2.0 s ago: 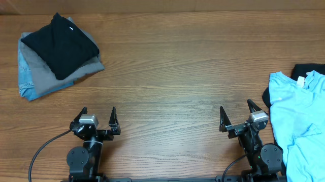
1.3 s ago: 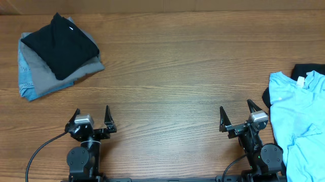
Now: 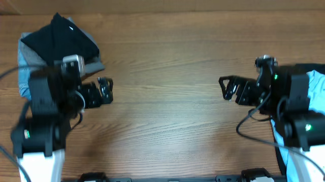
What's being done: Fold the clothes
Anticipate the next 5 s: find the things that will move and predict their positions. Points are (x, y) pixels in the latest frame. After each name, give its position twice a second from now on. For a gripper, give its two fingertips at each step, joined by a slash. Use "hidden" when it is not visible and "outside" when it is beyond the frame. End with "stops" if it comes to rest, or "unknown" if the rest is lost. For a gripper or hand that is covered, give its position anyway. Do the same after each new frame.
light blue printed t-shirt: (302, 125) (302, 125) (302, 125) (302, 125) (302, 125) (302, 118) (303, 106) (204, 90) (159, 93) (151, 94) (151, 94)
robot's left gripper: (81, 89)/(109, 84) (99, 88)/(124, 84) (99, 90)/(125, 86) (99, 91)/(124, 87) (96, 91)/(123, 87) (96, 90)/(122, 86) (96, 89)/(122, 84) (66, 64)/(101, 60) (65, 62)/(101, 59) (92, 59)/(124, 60) (87, 63)/(121, 64)
robot's right gripper: (220, 81)/(244, 84) (265, 73)/(285, 90) (292, 88)/(305, 109) (316, 115)/(321, 138) (303, 123)/(304, 132) (309, 110)/(310, 111) (303, 58)/(303, 58) (143, 74)/(151, 69) (189, 55)/(213, 53) (256, 67)/(281, 83) (250, 94)/(269, 108)

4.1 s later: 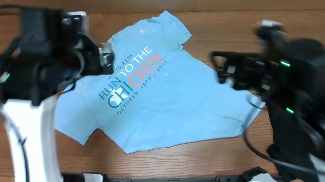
light blue printed t-shirt: (151, 94) (151, 94) (151, 94) (150, 94) (161, 78) (166, 78) (167, 78) (165, 77) (162, 75) stops
robot's left gripper: (78, 62)/(111, 59) (90, 62)/(123, 62) (87, 62)/(120, 63) (86, 59)/(120, 60) (86, 58)/(120, 59) (84, 68)/(117, 69) (85, 70)/(118, 70) stops
robot's right gripper: (214, 57)/(241, 58) (258, 71)/(282, 87) (247, 96)/(264, 109) (247, 98)/(248, 99) (266, 28)/(283, 42) (243, 66)/(261, 81) (221, 96)/(233, 107) (224, 101)/(224, 101) (187, 69)/(201, 75) (213, 74)/(226, 82) (211, 76)/(220, 82)

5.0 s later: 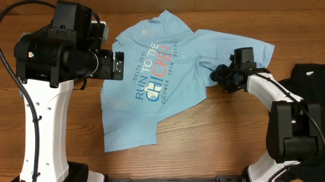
light blue printed t-shirt: (162, 75) (169, 78) (174, 80) (177, 81) (177, 81) (170, 87) (164, 94) stops
robot's left gripper: (87, 69)/(120, 70) (89, 70)/(121, 70) (89, 70)/(122, 70) (91, 81)/(121, 82) (96, 114)/(120, 107) (106, 118)/(107, 118) (83, 119)/(85, 118) (83, 115)/(91, 110) (93, 96)/(103, 91) (103, 65)/(115, 63) (108, 61)/(122, 60)
robot's right gripper: (211, 76)/(220, 82) (218, 90)/(218, 90) (250, 110)/(273, 121) (241, 94)/(265, 106) (234, 93)/(256, 104) (235, 91)/(257, 103) (233, 108)/(247, 119) (239, 124)/(239, 125) (252, 69)/(263, 79) (247, 62)/(252, 68) (244, 44)/(253, 55)

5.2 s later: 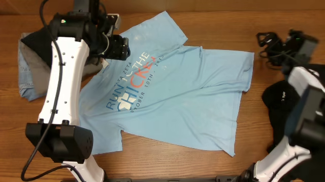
robot's left gripper: (109, 53)/(128, 54) (113, 57)/(132, 59) (89, 59)/(116, 62) (80, 59)/(111, 61) (80, 59)/(111, 61) (78, 59)/(110, 61) (63, 83)/(94, 79) (80, 128)/(101, 117) (88, 143)/(107, 130) (102, 137)/(102, 136) (98, 127)/(98, 127)
robot's right gripper: (259, 35)/(268, 48) (244, 79)/(254, 92) (228, 121)/(242, 135) (230, 126)/(235, 134) (227, 131)/(228, 133) (251, 131)/(257, 139) (244, 102)/(256, 114) (240, 101)/(252, 113) (240, 101)/(252, 114) (241, 102)/(253, 115) (232, 131)/(242, 146)

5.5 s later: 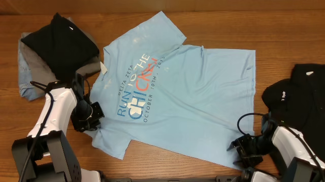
light blue printed t-shirt: (169, 97) (169, 97) (169, 97) (169, 95) (169, 93) (172, 84) (175, 77) stops
robot's left gripper: (98, 127)/(99, 127) (98, 127)/(99, 127) (98, 128)/(99, 127) (99, 125)/(100, 125) (95, 119)/(96, 119) (92, 113)/(94, 113) (102, 86)/(105, 85) (93, 95)/(108, 91) (111, 102)/(126, 103) (114, 106)/(126, 107) (119, 111)/(119, 111)
robot's right gripper: (228, 151)/(234, 163) (230, 157)/(232, 160) (225, 149)/(233, 163) (226, 153)/(226, 153) (239, 142)/(239, 142) (240, 131)/(240, 131) (239, 103)/(239, 103) (238, 95)/(245, 108) (231, 108)/(240, 119) stops

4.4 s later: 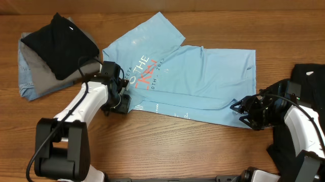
robot's left gripper: (115, 107)/(127, 109) (119, 114)/(120, 114) (118, 73)/(128, 75) (114, 94)/(128, 97) (119, 93)/(124, 94) (115, 75)/(116, 75) (110, 81)/(121, 84) (119, 92)/(132, 94) (120, 91)/(133, 93) stops
robot's right gripper: (231, 108)/(240, 118) (231, 108)/(240, 118) (231, 106)/(240, 117) (231, 106)/(240, 116) (231, 106)/(240, 116) (231, 106)/(240, 116) (232, 105)/(241, 116) (237, 103)/(245, 112) (237, 108)/(243, 114) (236, 111)/(238, 113) (251, 95)/(253, 96)

